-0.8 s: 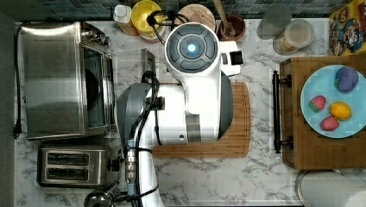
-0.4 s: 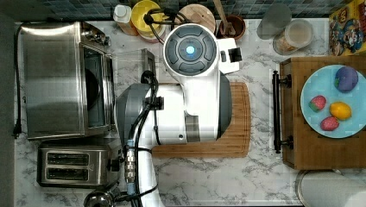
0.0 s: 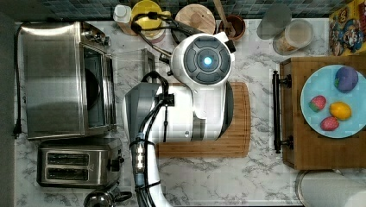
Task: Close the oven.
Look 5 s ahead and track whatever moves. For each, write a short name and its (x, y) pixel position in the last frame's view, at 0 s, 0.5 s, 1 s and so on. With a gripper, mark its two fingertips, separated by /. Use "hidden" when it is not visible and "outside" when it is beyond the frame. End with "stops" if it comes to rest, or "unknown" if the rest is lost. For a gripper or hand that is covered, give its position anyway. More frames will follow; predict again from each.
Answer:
glass toaster oven door: (134, 90) (134, 90) (134, 90) (134, 90) (134, 90) (134, 90) (134, 90) (134, 90) (134, 90) (130, 90) (119, 89)
gripper: (186, 66)/(181, 64) (178, 83)/(173, 83) (177, 84)/(173, 84) (180, 90)/(176, 90) (178, 91)/(175, 90) (163, 92)/(160, 92) (158, 94)/(155, 94) (158, 94)/(155, 94) (157, 93)/(154, 93) (150, 91)/(146, 92) (134, 87)/(129, 88)

